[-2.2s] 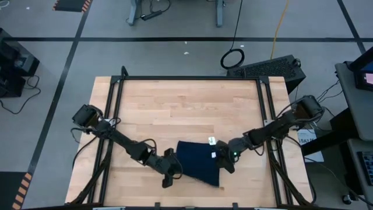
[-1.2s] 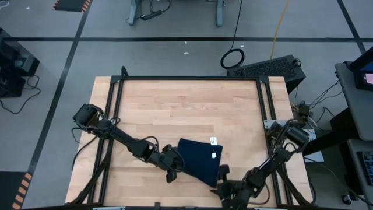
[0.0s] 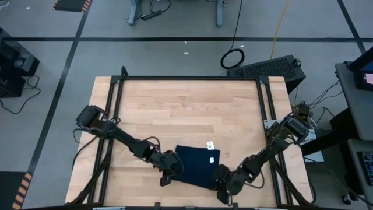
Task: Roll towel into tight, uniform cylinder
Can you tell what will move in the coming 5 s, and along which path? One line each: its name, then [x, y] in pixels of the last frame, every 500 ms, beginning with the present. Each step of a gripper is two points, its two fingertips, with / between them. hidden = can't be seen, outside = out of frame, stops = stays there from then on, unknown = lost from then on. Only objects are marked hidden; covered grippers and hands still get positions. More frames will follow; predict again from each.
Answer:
robot's right gripper: [211, 190]/[211, 190] [211, 189]/[211, 189] [213, 188]/[213, 183] [216, 195]/[215, 187] [210, 187]/[209, 177] [210, 185]/[209, 175] [210, 181]/[210, 177] [210, 180]/[210, 179] [210, 180]/[210, 179] [210, 180]/[210, 179] [211, 185]/[210, 184]

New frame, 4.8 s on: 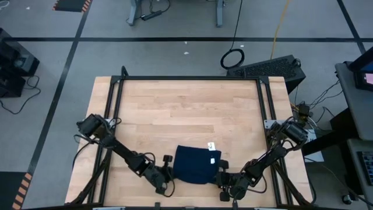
robot's right gripper: [210, 182]/[210, 181] [213, 192]/[213, 191] [216, 190]/[215, 184] [217, 195]/[215, 185] [207, 193]/[207, 184] [206, 185]/[206, 182] [208, 180]/[208, 180] [205, 177]/[205, 177] [205, 177]/[205, 177] [207, 180]/[207, 179] [211, 186]/[210, 178]

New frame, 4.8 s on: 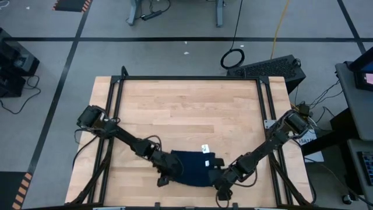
robot's left gripper: [173, 180]/[173, 180] [176, 177]/[176, 177] [176, 180]/[176, 180] [172, 181]/[172, 183] [171, 171]/[170, 180] [176, 177]/[174, 187] [179, 175]/[178, 178] [178, 180]/[178, 180] [177, 173]/[177, 173] stops
robot's right gripper: [210, 186]/[209, 182] [214, 189]/[212, 180] [208, 182]/[208, 176] [207, 182]/[207, 182] [207, 180]/[207, 180] [207, 180]/[207, 180] [207, 180]/[207, 180] [210, 184]/[210, 179] [210, 184]/[211, 176] [203, 188]/[203, 180] [201, 186]/[201, 177]

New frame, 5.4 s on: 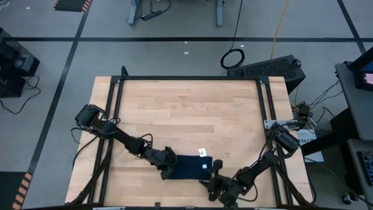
navy blue towel: [188, 167] [188, 168] [187, 171] [186, 172] [186, 172] [185, 173] [183, 180] [183, 182] stops
robot's left gripper: [174, 173]/[174, 173] [174, 171]/[175, 172] [171, 172]/[171, 178] [167, 176]/[166, 187] [172, 174]/[171, 191] [171, 176]/[171, 179] [167, 188]/[167, 190] [166, 190]/[166, 192] [165, 190]/[165, 192] [166, 188]/[167, 189] [168, 188]/[168, 189]
robot's right gripper: [199, 181]/[200, 171] [200, 179]/[202, 171] [200, 177]/[201, 174] [199, 176]/[200, 175] [199, 176]/[199, 175] [198, 180]/[198, 178] [198, 189]/[198, 187] [199, 192]/[199, 190] [204, 193]/[202, 183] [207, 202]/[205, 193] [202, 198]/[200, 186]

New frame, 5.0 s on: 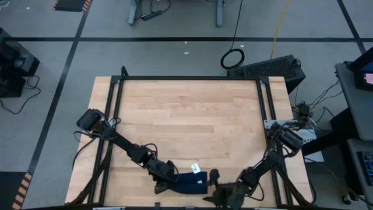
navy blue towel: [185, 183] [184, 181] [180, 184] [175, 174] [177, 174] [178, 178] [180, 179] [185, 177] [187, 180] [189, 183] [189, 186]
robot's left gripper: [168, 188]/[168, 189] [168, 187]/[168, 189] [162, 190]/[161, 195] [161, 184]/[159, 195] [164, 174]/[161, 188] [163, 180]/[163, 181] [163, 180]/[163, 180] [168, 177]/[168, 177] [168, 178]/[168, 178] [166, 188]/[166, 189] [165, 196]/[165, 197]
robot's right gripper: [202, 198]/[200, 186] [198, 188]/[197, 185] [195, 186]/[195, 186] [190, 181]/[191, 180] [191, 181]/[191, 181] [192, 186]/[192, 185] [195, 191]/[194, 184] [202, 193]/[201, 181] [199, 186]/[199, 184] [202, 193]/[202, 193] [207, 196]/[206, 195]

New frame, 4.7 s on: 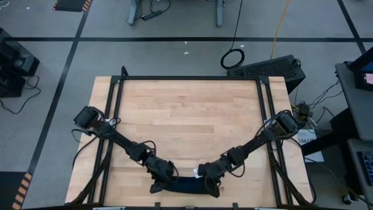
robot's left gripper: [166, 189]/[166, 189] [166, 193]/[166, 194] [169, 192]/[169, 192] [170, 186]/[170, 187] [177, 178]/[177, 178] [177, 177]/[177, 178] [177, 177]/[176, 179] [175, 165]/[172, 169] [179, 174]/[177, 178] [176, 171]/[176, 172] [177, 168]/[176, 169]
robot's right gripper: [203, 192]/[203, 191] [208, 194]/[208, 194] [211, 194]/[211, 193] [211, 188]/[209, 182] [205, 200]/[204, 191] [200, 190]/[201, 184] [200, 189]/[201, 184] [200, 188]/[201, 183] [200, 188]/[201, 183] [201, 187]/[202, 182] [204, 189]/[204, 187]

